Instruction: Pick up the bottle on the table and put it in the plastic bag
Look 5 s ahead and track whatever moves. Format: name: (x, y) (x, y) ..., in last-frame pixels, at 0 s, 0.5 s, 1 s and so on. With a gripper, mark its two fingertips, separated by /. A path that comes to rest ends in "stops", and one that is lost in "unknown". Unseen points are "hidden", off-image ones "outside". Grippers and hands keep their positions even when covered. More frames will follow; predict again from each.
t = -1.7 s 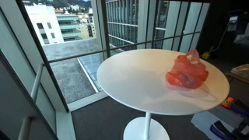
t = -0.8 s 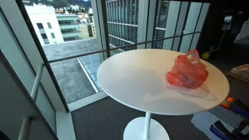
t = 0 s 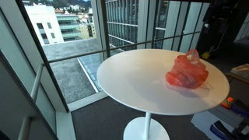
black robot gripper: (201, 37)/(208, 39) (199, 39)/(208, 41) (198, 40)/(209, 43) (193, 43)/(207, 46) (186, 47)/(201, 49) (183, 51)/(198, 53) (181, 55)/(196, 56) (181, 56)/(196, 58) (181, 56)/(195, 58) (180, 57)/(194, 59) (179, 58)/(193, 60)

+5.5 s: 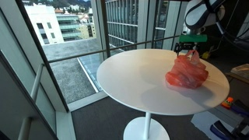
white pill bottle: hidden hidden (182, 60) (183, 55) (184, 49) (186, 46) (191, 50) (195, 55) (194, 61) (191, 65) (192, 68)
black robot gripper: (177, 59)/(191, 60) (179, 56)/(189, 58) (180, 54)/(187, 55) (181, 48)/(189, 49) (182, 42)/(191, 43) (184, 39)/(193, 40) (188, 43)/(198, 45) (192, 48)/(202, 50) (190, 54)/(201, 56) (187, 59)/(197, 61) (189, 62)/(198, 63)

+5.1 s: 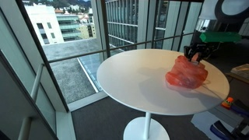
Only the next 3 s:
black robot gripper: (189, 62)/(198, 64) (187, 61)/(202, 64) (187, 59)/(204, 61) (193, 52)/(209, 54) (201, 44)/(215, 46) (204, 40)/(216, 43) (205, 38)/(216, 40)

